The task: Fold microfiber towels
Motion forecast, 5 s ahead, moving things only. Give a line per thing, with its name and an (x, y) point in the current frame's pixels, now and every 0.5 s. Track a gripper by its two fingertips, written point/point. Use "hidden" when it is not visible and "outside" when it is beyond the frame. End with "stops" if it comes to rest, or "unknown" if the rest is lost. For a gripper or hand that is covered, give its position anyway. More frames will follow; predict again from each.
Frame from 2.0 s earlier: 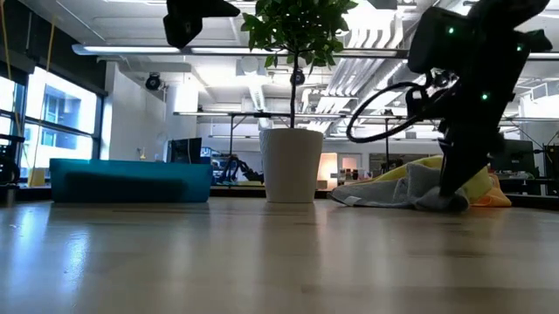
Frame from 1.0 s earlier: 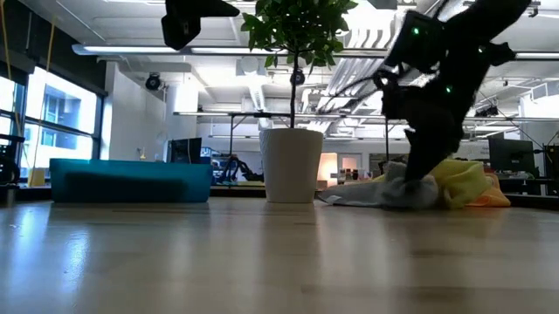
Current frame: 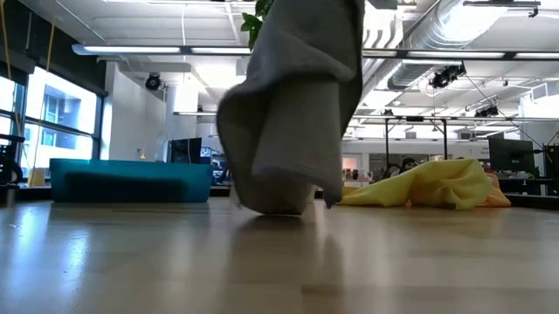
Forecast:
grey microfiber towel: (295, 98) (297, 90) (292, 83) (286, 89) (289, 97) (305, 149) (295, 161) (273, 170) (261, 175) (274, 167) (293, 151)
robot's left gripper: outside outside outside outside outside outside (207, 6)/(207, 6) (256, 81)/(256, 81) (244, 107)/(244, 107) (275, 65)/(275, 65) (289, 42)/(289, 42)
robot's right gripper: outside outside outside outside outside outside/(348, 7) outside (315, 35)/(313, 54) (348, 142)/(354, 154) (345, 156)/(349, 168) (341, 168)/(345, 175)

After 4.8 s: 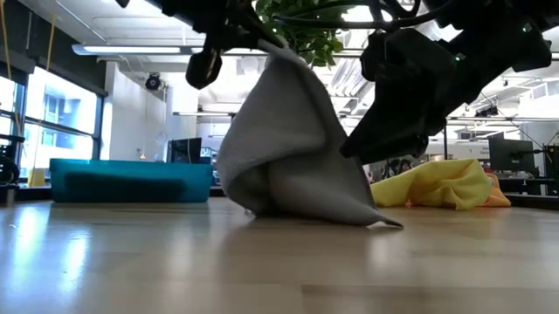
grey microfiber towel: (290, 155) (300, 143) (297, 143) (306, 152) (397, 150) (457, 150) (462, 148) (454, 145) (451, 145) (450, 145) (437, 144)
robot's left gripper: (283, 51)/(284, 50) (287, 28)/(287, 28) (281, 29)/(281, 29) (250, 67)/(251, 63) (226, 96)/(229, 83) (314, 26)/(319, 5) (366, 45)/(378, 22) (419, 31)/(438, 11) (428, 70)/(444, 55) (386, 142)/(397, 140) (358, 182)/(363, 182)
robot's right gripper: (341, 155)/(345, 164) (339, 192)/(344, 198) (340, 194)/(340, 195) (372, 141)/(372, 141) (447, 31)/(447, 31) outside outside outside outside outside outside

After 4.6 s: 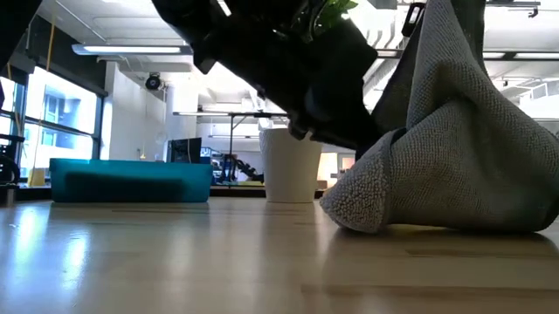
grey microfiber towel: (450, 145) (433, 143) (416, 142) (360, 129) (299, 92) (309, 94) (300, 104) (292, 114) (279, 139) (277, 156) (285, 180)
robot's left gripper: (380, 151)/(388, 151) (351, 188)/(355, 188) (301, 141)/(301, 141) (249, 59)/(249, 59) outside outside (210, 41)/(210, 41) (207, 40)/(207, 40) (180, 85)/(180, 85) (132, 104)/(132, 104) (161, 130)/(161, 130)
robot's right gripper: outside outside outside (423, 27)/(423, 27) (401, 11)/(401, 11) outside (391, 48)/(391, 48) (370, 48)/(370, 48) (391, 96)/(391, 96) (494, 143)/(494, 143) (455, 157)/(455, 157)

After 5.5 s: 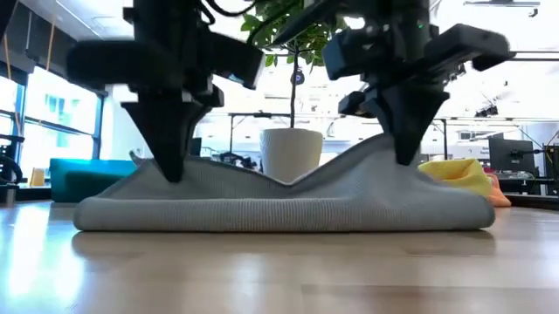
grey microfiber towel: (288, 198) (290, 198) (285, 205) (286, 208) (286, 208) (286, 208) (286, 208) (289, 208) (293, 208) stops
robot's left gripper: (178, 180)/(178, 180) (192, 180)/(191, 180) (189, 187)/(188, 188) (184, 169)/(176, 181) (145, 148)/(132, 156) (163, 142)/(163, 135) (167, 147)/(170, 137) (174, 141)/(178, 130) (174, 140)/(178, 129) (170, 141)/(173, 130) (169, 141)/(171, 129)
robot's right gripper: (403, 166)/(403, 166) (390, 169)/(390, 169) (380, 169)/(371, 169) (405, 170)/(395, 169) (448, 149)/(440, 150) (410, 178)/(420, 186) (399, 218)/(410, 223) (400, 193)/(409, 197) (409, 205)/(422, 208) (391, 209)/(410, 215) (397, 205)/(416, 210)

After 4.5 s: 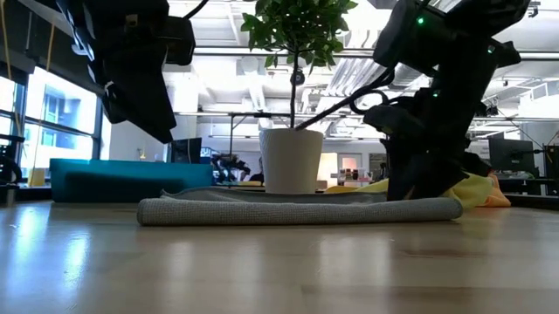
grey microfiber towel: (297, 208) (297, 208) (298, 208) (303, 208) (326, 207) (405, 203) (421, 191) (411, 187) (373, 185) (356, 181) (416, 170)
robot's left gripper: (170, 141)/(173, 130) (169, 141)/(171, 129) (169, 141)/(172, 129) (170, 141)/(172, 129) (170, 141)/(173, 129) (169, 141)/(175, 128) (198, 110)/(208, 88) (196, 21)/outside (181, 26)/(179, 2) (175, 28)/(172, 3) (175, 28)/(172, 3)
robot's right gripper: (391, 209)/(410, 215) (397, 205)/(416, 210) (393, 217)/(413, 221) (402, 217)/(410, 219) (417, 216)/(417, 216) (478, 182)/(478, 182) (445, 145)/(445, 145) (396, 152)/(396, 152) (331, 157)/(331, 157) (392, 131)/(392, 131) (426, 100)/(426, 100)

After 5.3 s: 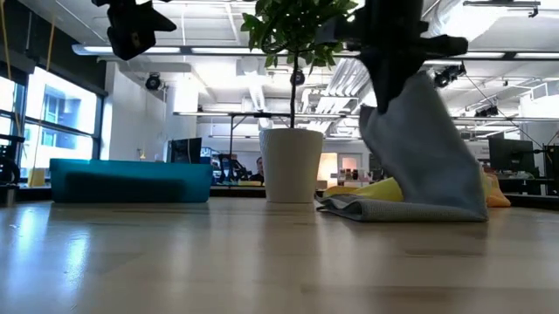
grey microfiber towel: (418, 167) (414, 180) (410, 192) (407, 201) (407, 201) (407, 201) (408, 201) (409, 201) (410, 201) (407, 201) (377, 202)
robot's left gripper: (175, 28)/(172, 3) (174, 29)/(171, 4) (174, 29)/(171, 5) (170, 34)/(167, 10) (169, 30)/(166, 4) (172, 34)/(171, 9) (210, 66)/(213, 46) (280, 127)/(294, 101) (329, 183)/(355, 147) (369, 166)/(398, 140) (316, 218)/(343, 211)
robot's right gripper: (385, 114)/(385, 114) (365, 154)/(365, 154) (350, 153)/(366, 153) (395, 127)/(409, 125) (404, 142)/(406, 145) (427, 194)/(421, 189) (436, 137)/(434, 136) (467, 147)/(471, 149) (485, 153)/(482, 153) (491, 156)/(488, 155) (486, 156)/(486, 156)

